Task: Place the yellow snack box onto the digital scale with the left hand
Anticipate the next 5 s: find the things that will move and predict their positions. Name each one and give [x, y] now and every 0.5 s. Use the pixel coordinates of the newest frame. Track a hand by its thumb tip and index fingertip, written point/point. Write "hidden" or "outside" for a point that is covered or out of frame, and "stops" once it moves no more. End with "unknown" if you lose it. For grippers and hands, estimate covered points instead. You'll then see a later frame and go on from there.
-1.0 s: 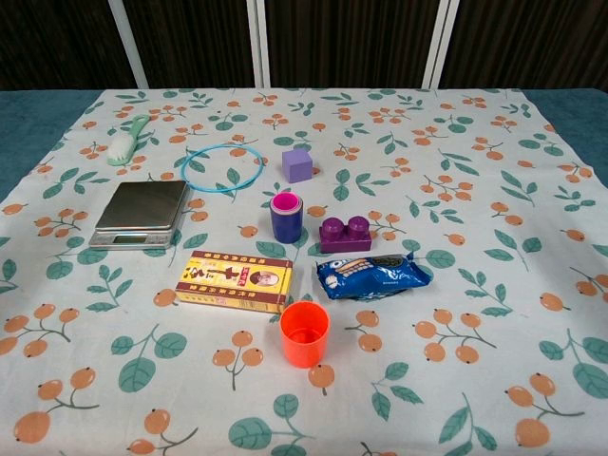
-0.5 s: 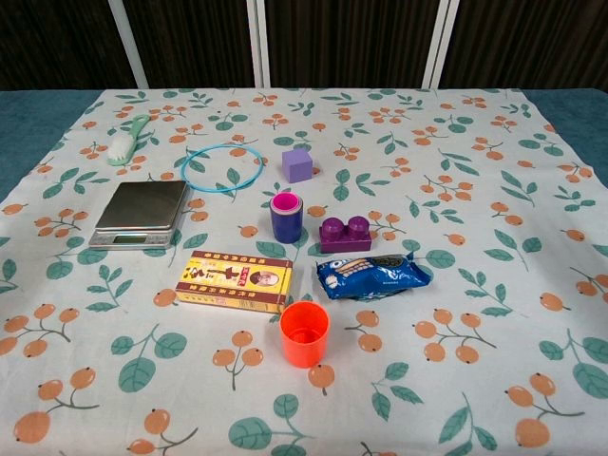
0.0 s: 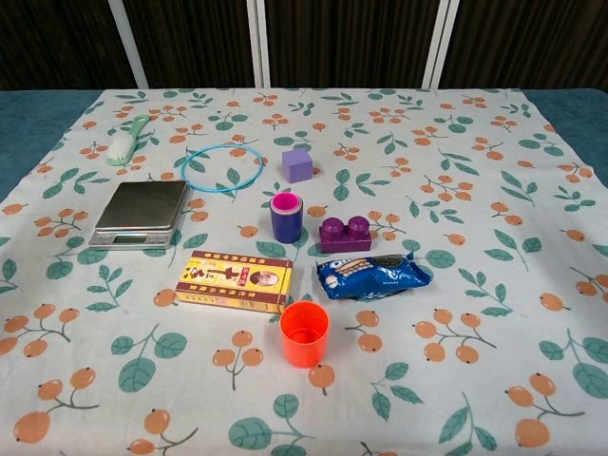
left robot hand: outside outside [0, 207]/[60, 180] [8, 234]/[72, 210] [21, 247]/[82, 224] [31, 254]/[89, 232] [39, 255]/[95, 234] [44, 258]/[100, 238] [42, 253]/[97, 232] [40, 222]/[95, 202] [0, 185]/[52, 92]

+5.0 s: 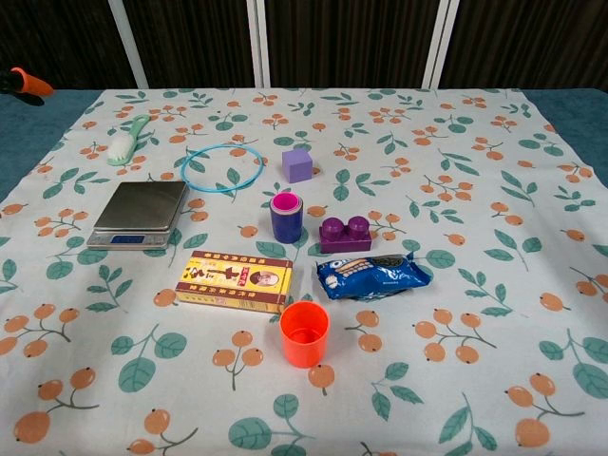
yellow snack box: [234, 281] [234, 281] [234, 281] [234, 281] [233, 280] [215, 256] [142, 190] [113, 172] [134, 187] [135, 201] [135, 201]
left robot hand: [0, 185]/[52, 92] [100, 248]/[169, 130] [189, 317]/[258, 212] [212, 312]/[265, 229] [215, 302]/[253, 249] [199, 276]/[232, 231] [127, 210]/[156, 166] [100, 190]/[127, 150] [120, 204]/[147, 166] [101, 215]/[146, 156] [102, 152]/[147, 61]

